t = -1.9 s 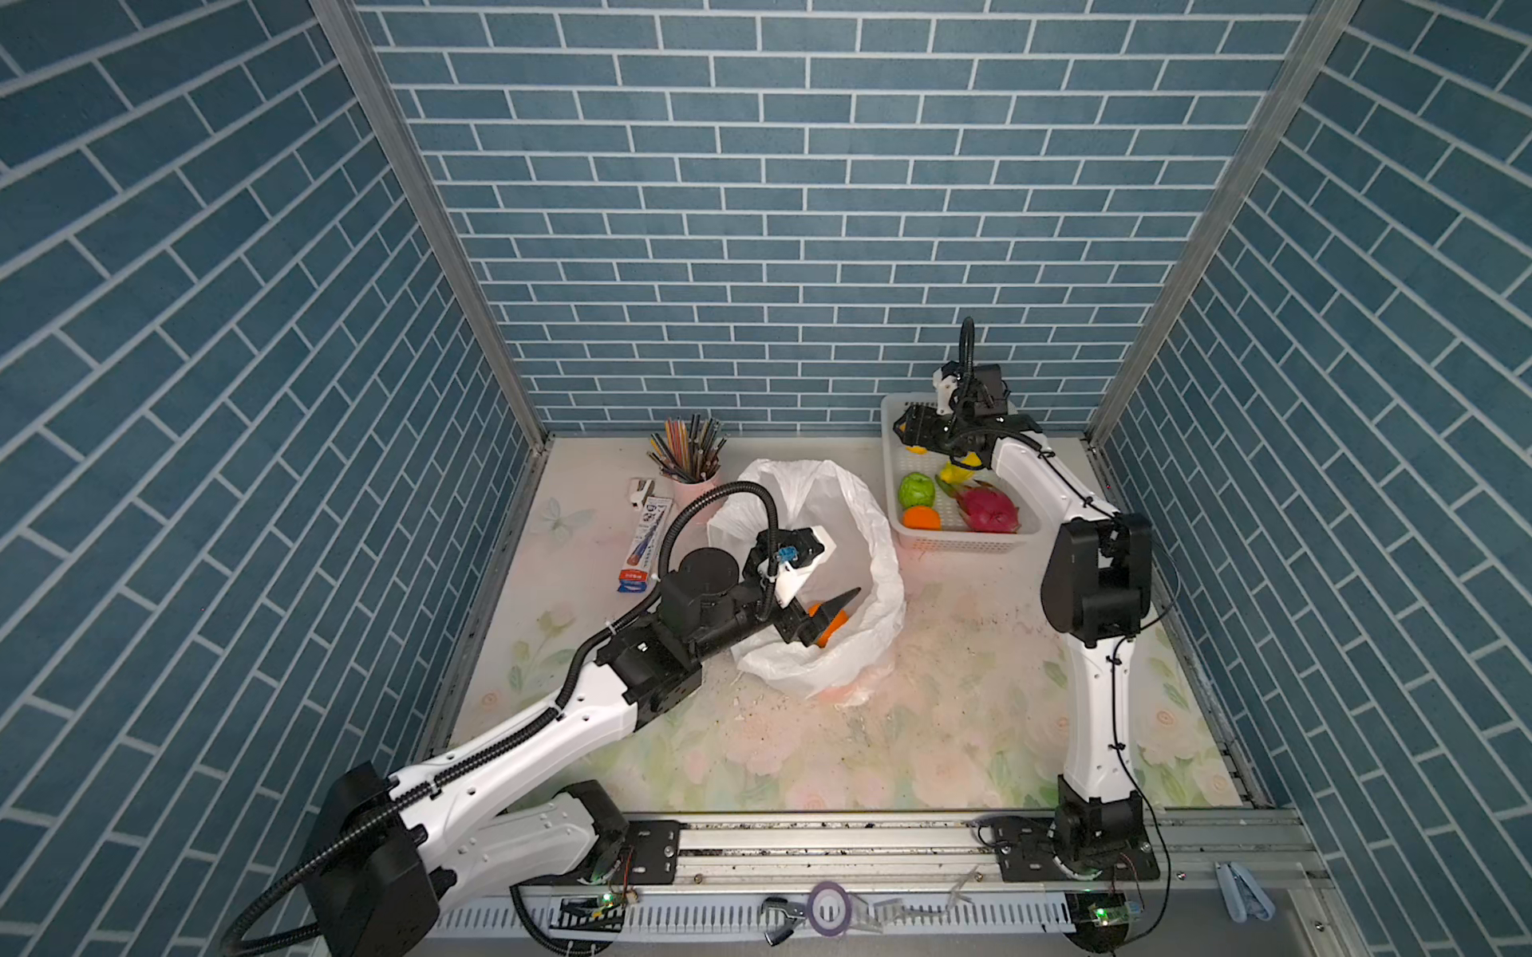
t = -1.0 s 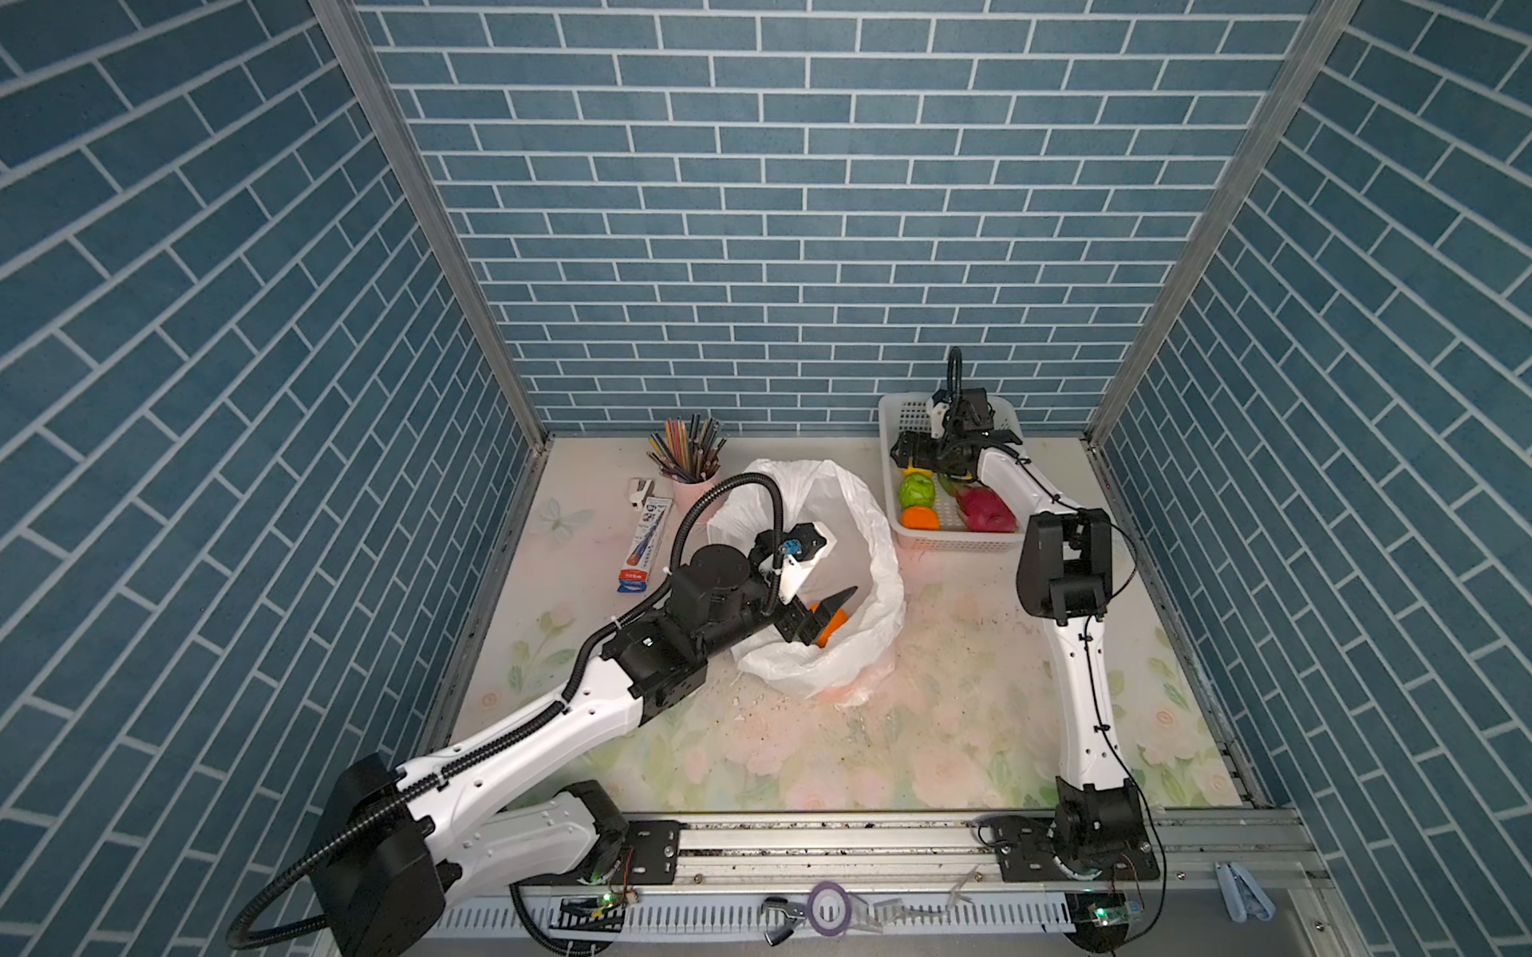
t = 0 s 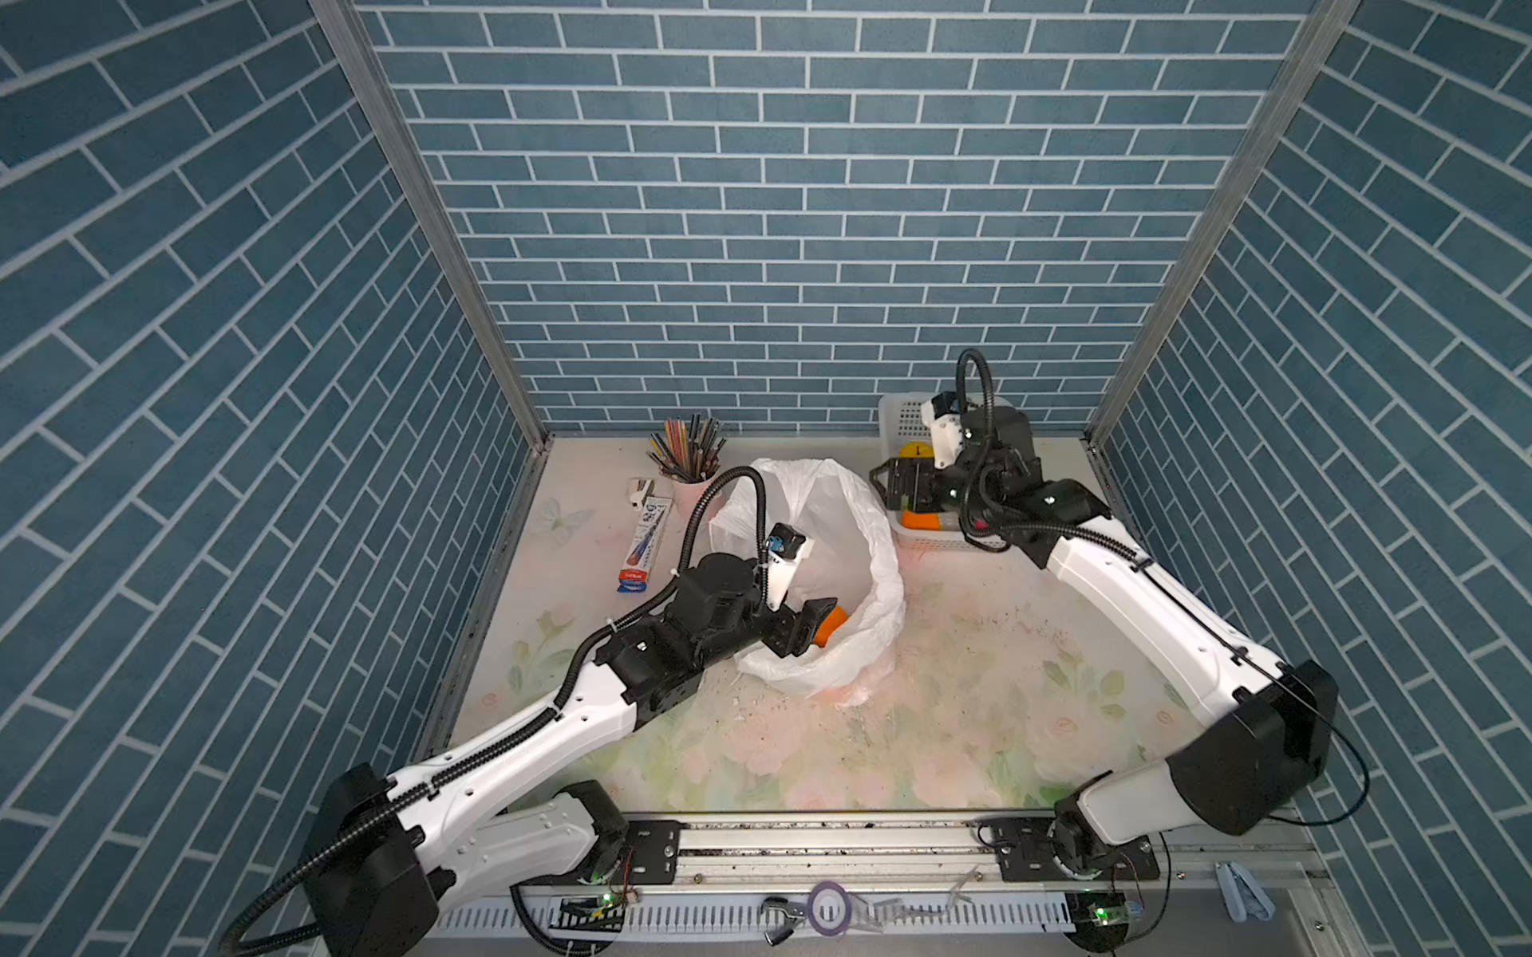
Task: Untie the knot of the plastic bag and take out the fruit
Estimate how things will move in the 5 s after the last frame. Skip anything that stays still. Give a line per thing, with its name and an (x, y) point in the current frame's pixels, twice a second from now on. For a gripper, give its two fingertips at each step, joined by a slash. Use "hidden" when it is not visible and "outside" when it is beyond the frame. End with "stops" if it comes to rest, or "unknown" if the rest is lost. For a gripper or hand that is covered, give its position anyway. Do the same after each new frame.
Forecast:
white plastic bag: (809, 579) (809, 606) (816, 623) (817, 621) (806, 609) (803, 602) (796, 596) (804, 590) stops
green pear: hidden hidden hidden (797, 656) (800, 653) (798, 653) (797, 650) (796, 627) (798, 584) (810, 561) (819, 557)
robot's left gripper: (797, 573)/(835, 602) (791, 644)/(817, 659) (773, 724)/(795, 737) (795, 665)/(819, 678) (781, 622)/(808, 629) (778, 626)/(803, 634) (781, 627)/(791, 631) (786, 598)/(797, 601) (777, 551)/(788, 553) (800, 520)/(810, 521) (804, 527)/(813, 528)
robot's right gripper: (874, 474)/(925, 473) (841, 598)/(895, 595) (857, 680)/(911, 670) (839, 663)/(893, 655) (829, 663)/(882, 654) (830, 662)/(882, 654) (830, 662)/(884, 653) (830, 622)/(888, 617) (839, 577)/(889, 562) (804, 594)/(851, 543) (790, 575)/(829, 530)

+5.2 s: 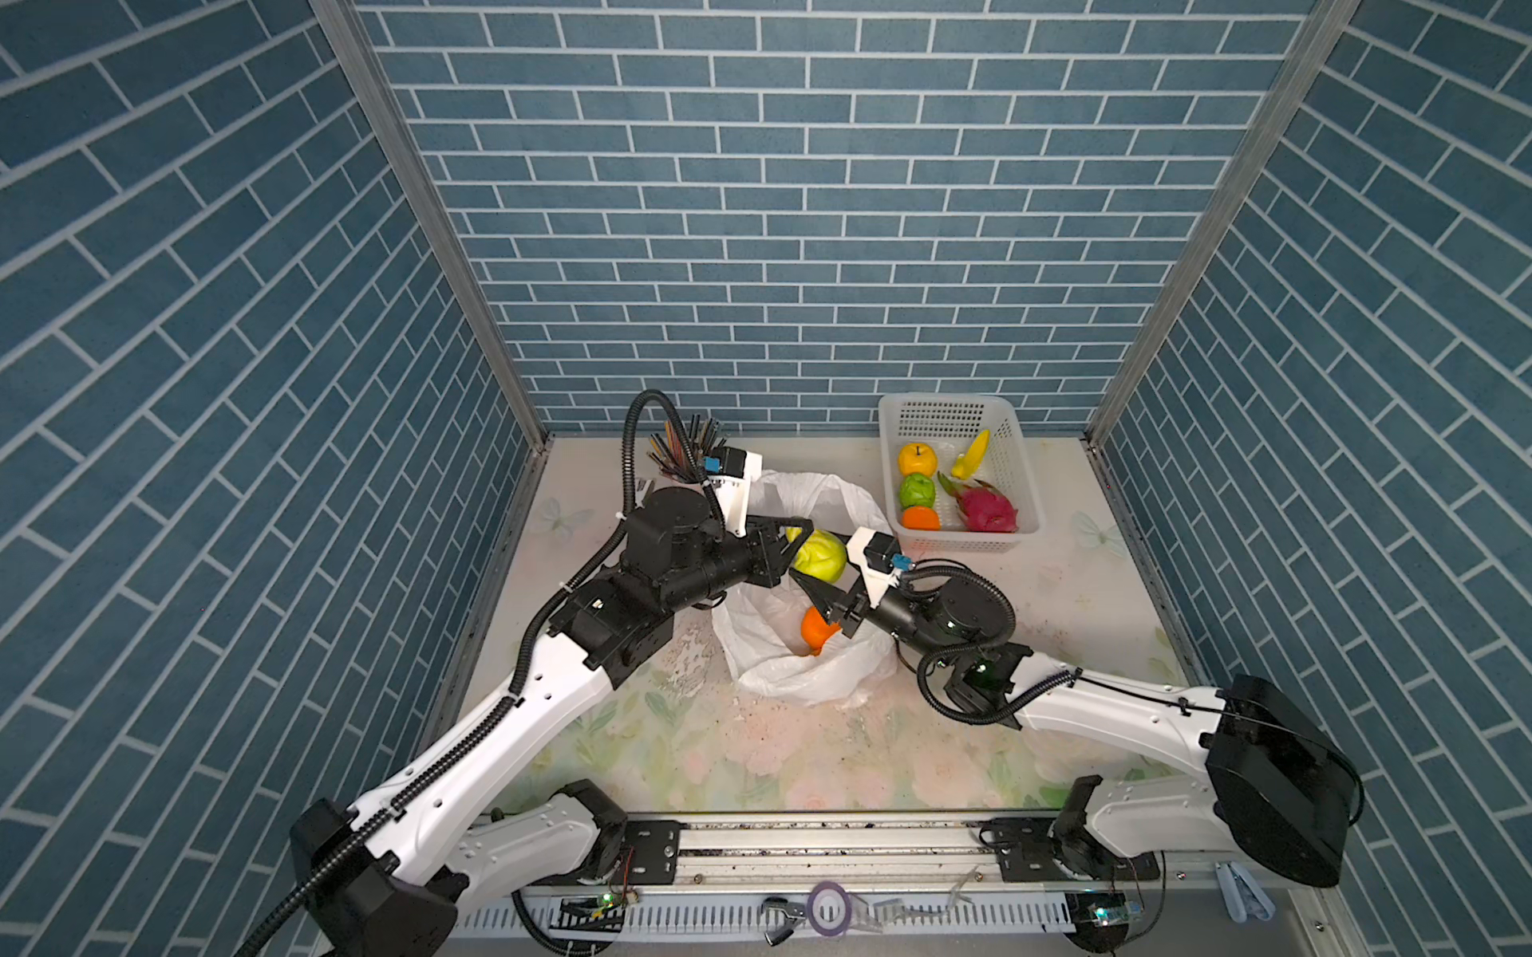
green pear: (819, 557) (831, 517) (897, 440) (945, 411) (969, 416) (969, 430) (950, 447) stops
robot's left gripper: (801, 524)/(811, 525) (773, 510)/(810, 519) (777, 506)/(816, 538) (796, 509)/(836, 549) (816, 516)/(858, 560) (818, 519)/(861, 562) (817, 519)/(861, 561) (800, 528)/(846, 567) (803, 554)/(841, 581) (815, 599)/(848, 619) (820, 680)/(846, 698)
robot's right gripper: (793, 567)/(818, 534) (805, 538)/(832, 507) (874, 451)/(903, 435) (928, 412)/(954, 413) (954, 414)/(976, 422) (952, 430)/(972, 439) (943, 433)/(973, 449) (963, 402)/(997, 419) (938, 436)/(978, 445) (890, 549)/(935, 555) (860, 638)/(896, 638)

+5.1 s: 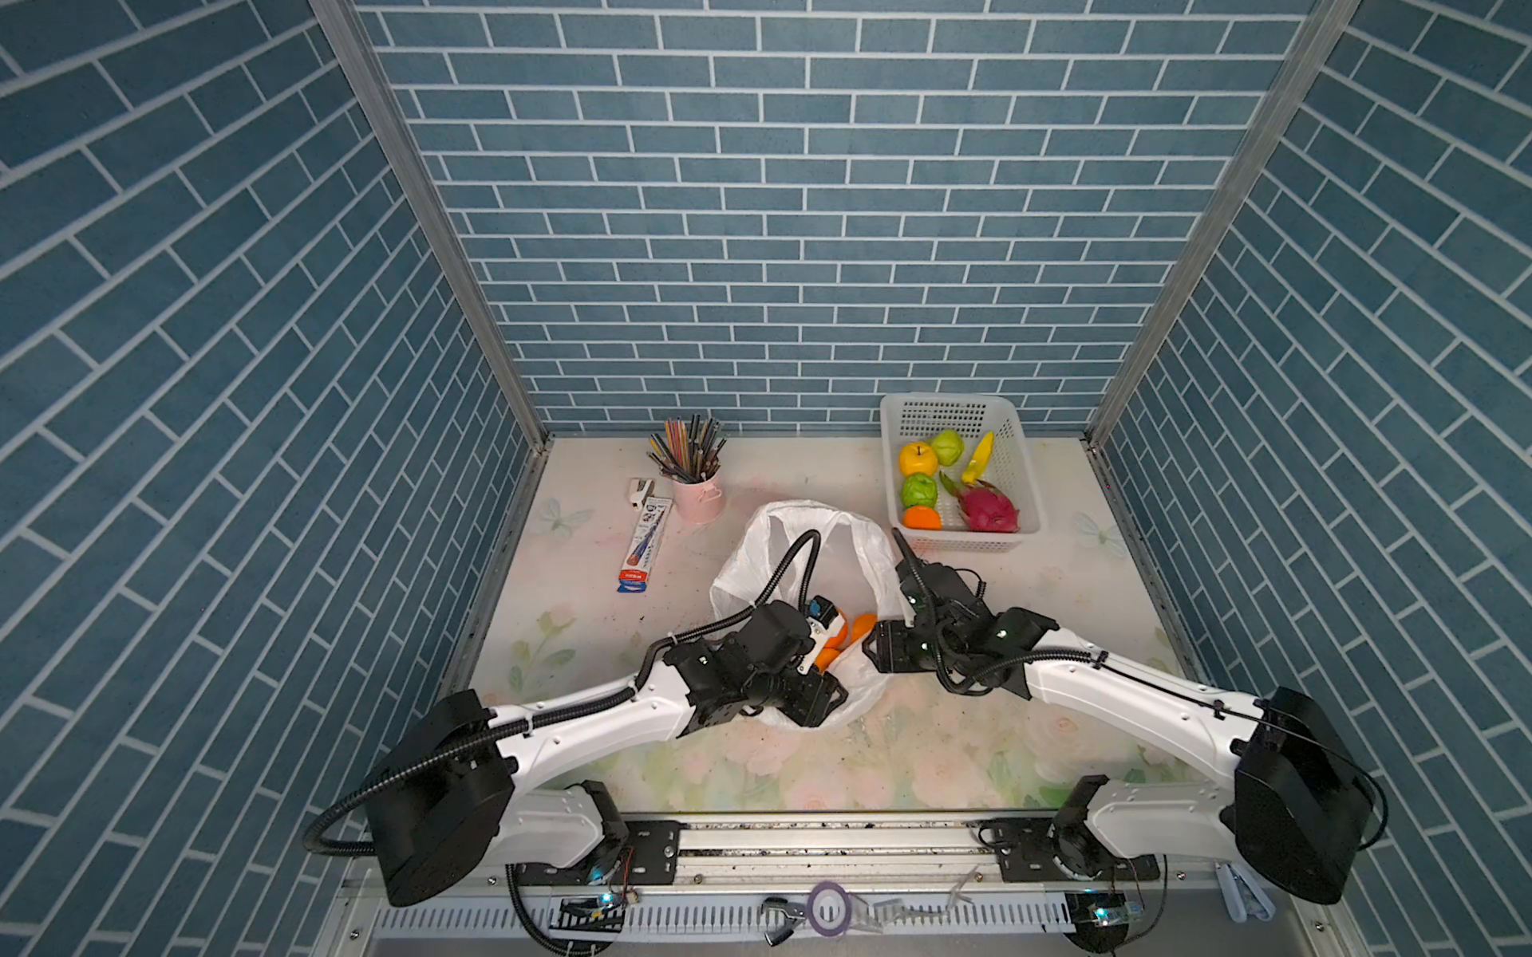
orange: (828, 639) (828, 636) (828, 636) hidden hidden (832, 618) (828, 606) (829, 587) (833, 580) (835, 575) (862, 533)
robot's left gripper: (819, 679)/(846, 697) (817, 616)/(852, 634) (805, 605)/(842, 620) (806, 611)/(848, 633) (814, 617)/(846, 633) (819, 611)/(851, 628) (817, 594)/(847, 614) (823, 568)/(850, 600) (831, 560)/(855, 600) (829, 555)/(854, 596) (814, 543)/(851, 601)
robot's right gripper: (863, 647)/(895, 646) (866, 678)/(892, 674) (864, 673)/(891, 669) (864, 667)/(892, 664) (866, 661)/(894, 658) (866, 648)/(899, 648) (868, 607)/(913, 611) (859, 570)/(903, 565) (827, 568)/(864, 560) (817, 574)/(835, 570) (846, 530)/(864, 530)

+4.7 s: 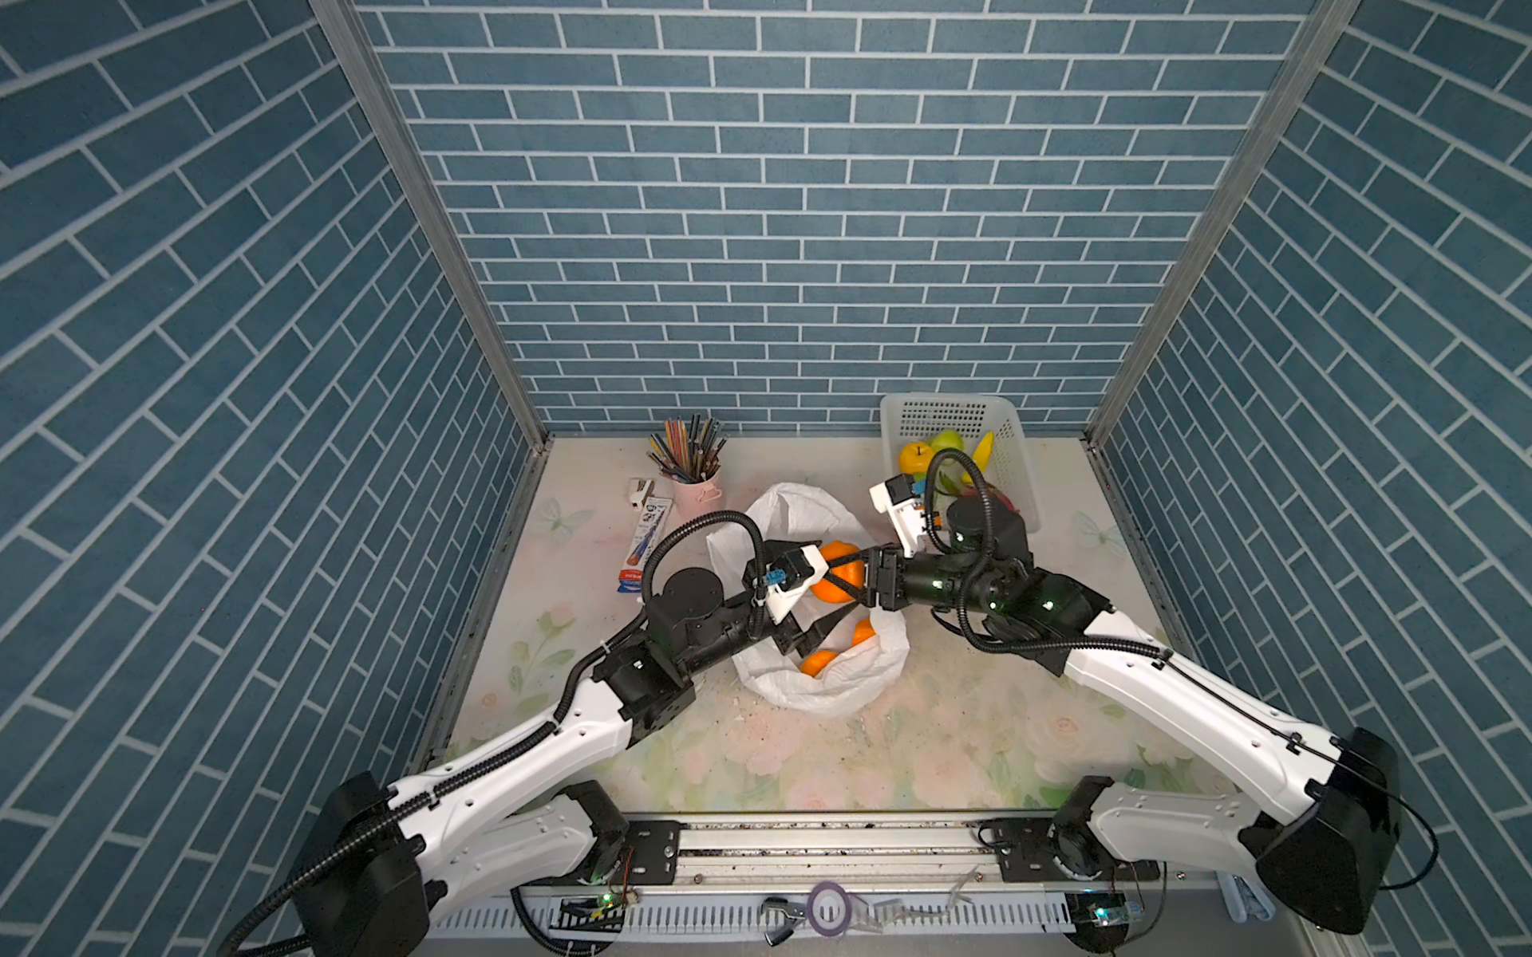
orange: (838, 572) (878, 507) (919, 471) (950, 423) (932, 420) (916, 424) stops
robot's left gripper: (823, 545)/(858, 602) (812, 544)/(849, 602) (812, 547)/(849, 606) (814, 550)/(850, 608) (810, 538)/(851, 592) (800, 537)/(843, 585) (801, 539)/(845, 586) (800, 553)/(844, 593) (801, 579)/(843, 613) (815, 593)/(855, 624) (831, 606)/(868, 639)
robot's right gripper: (823, 566)/(840, 563) (867, 499)/(885, 502) (913, 459)/(929, 471) (941, 410)/(956, 423) (922, 396)/(938, 408) (905, 413)/(923, 428) (904, 415)/(928, 433) (935, 383)/(965, 399) (916, 472)/(957, 478) (875, 585)/(921, 583) (884, 661)/(918, 656)

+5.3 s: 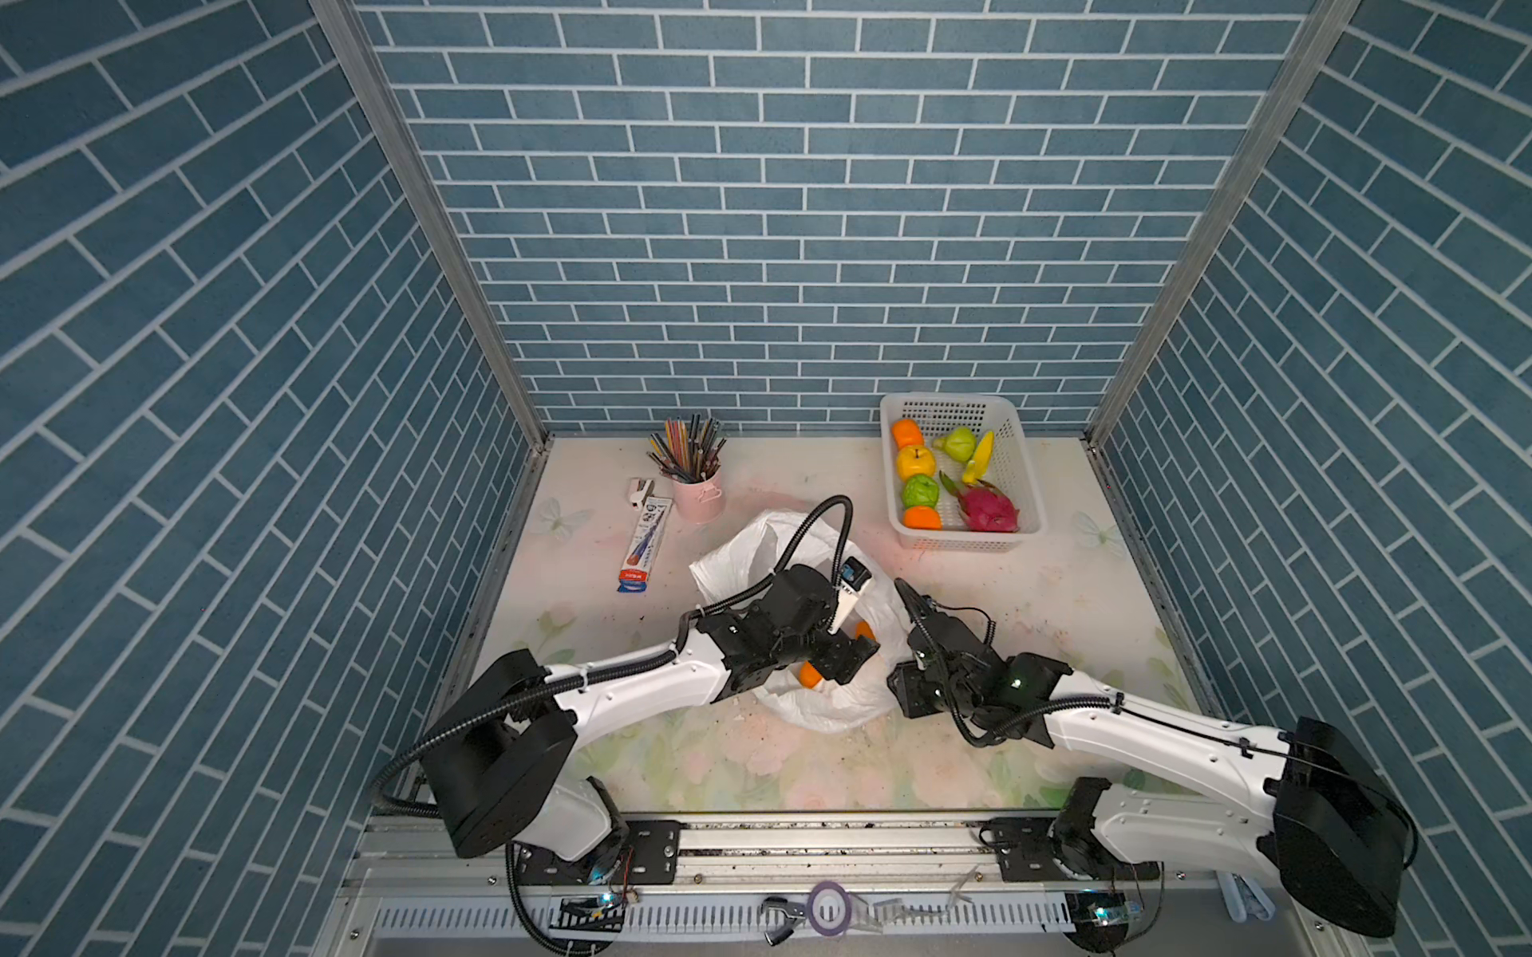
orange: (857, 636) (855, 632) (857, 632) (865, 636) (871, 638) (869, 629) (874, 626) (878, 625) (873, 619) (866, 612) (883, 606)
robot's left gripper: (840, 613)/(876, 647) (846, 617)/(872, 638) (833, 605)/(858, 623) (838, 615)/(864, 633) (852, 618)/(891, 640) (851, 628)/(880, 643) (863, 633)/(885, 645) (873, 624)/(891, 642) (860, 626)/(878, 646) (856, 610)/(875, 628) (865, 593)/(883, 613)
robot's right gripper: (889, 681)/(909, 678) (883, 666)/(920, 664) (867, 648)/(901, 649) (884, 660)/(887, 661) (890, 670)/(892, 670) (901, 672)/(903, 673) (903, 670)/(907, 671) (898, 657)/(904, 659) (893, 650)/(900, 651) (879, 635)/(903, 641) (912, 589)/(947, 604)

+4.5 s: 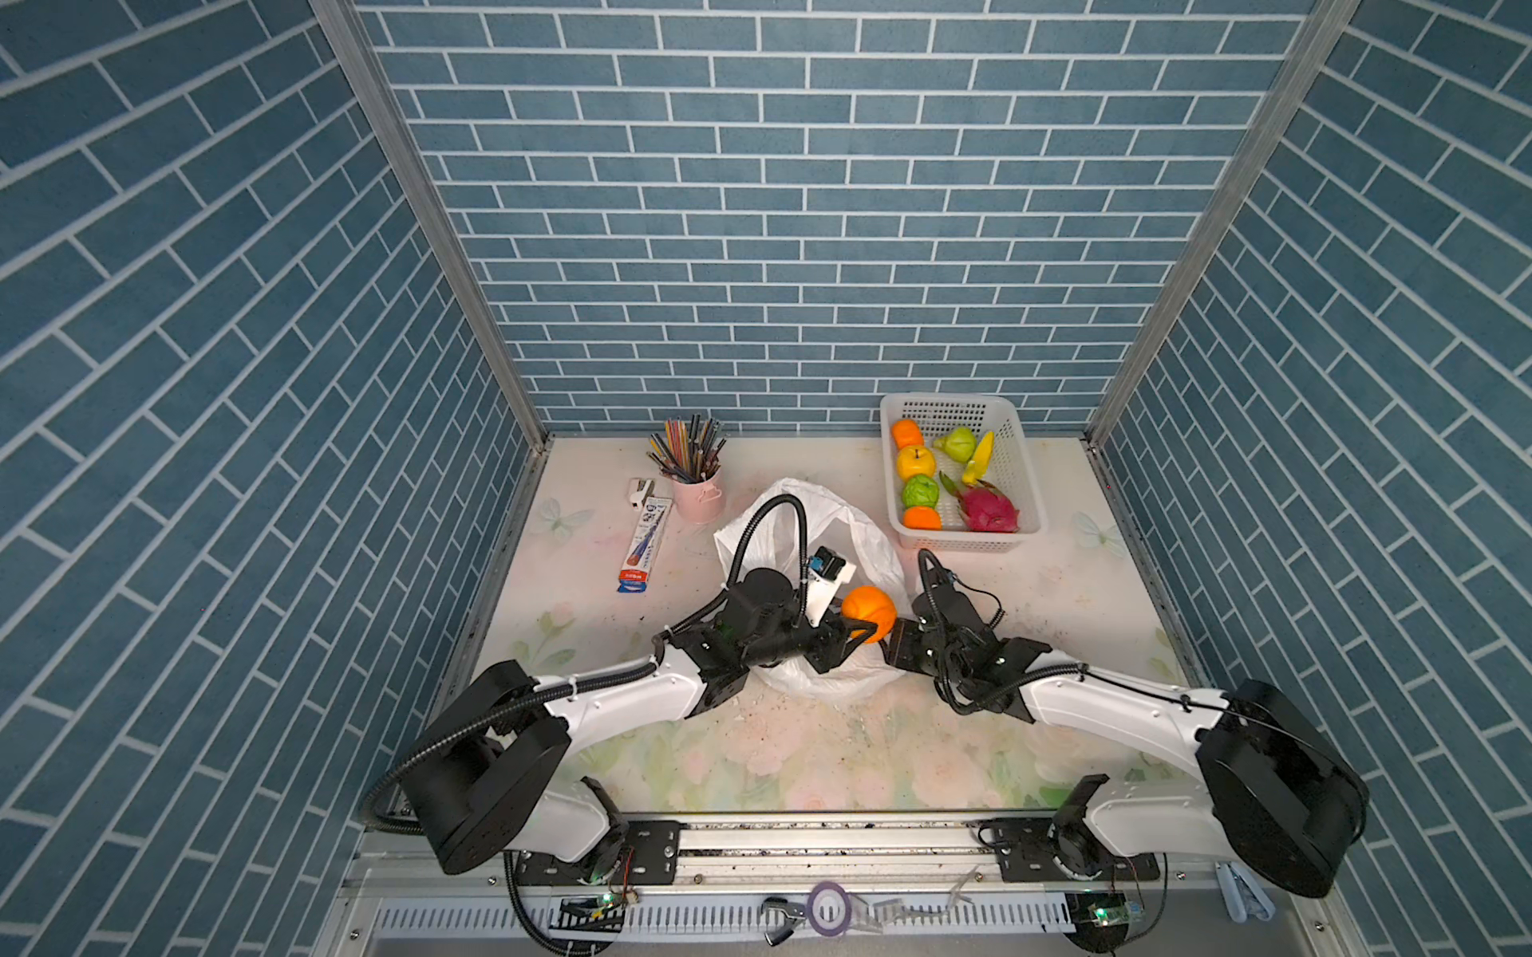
orange: (866, 612) (883, 606) (900, 601) (928, 581) (963, 533) (981, 476) (970, 445) (956, 449) (951, 462) stops
robot's left gripper: (856, 610)/(875, 628) (865, 593)/(883, 613) (896, 590)/(907, 622) (913, 580)/(923, 616) (888, 550)/(919, 607) (860, 549)/(902, 591) (849, 549)/(894, 588) (841, 546)/(887, 584) (839, 550)/(884, 587) (826, 575)/(870, 602) (792, 622)/(826, 633)
robot's right gripper: (879, 635)/(903, 641) (912, 589)/(947, 604) (899, 584)/(926, 598) (897, 575)/(908, 584) (942, 518)/(958, 529) (972, 456)/(994, 470) (954, 424)/(979, 436) (938, 439)/(963, 446) (931, 437)/(971, 446) (929, 420)/(977, 424) (895, 560)/(928, 556)

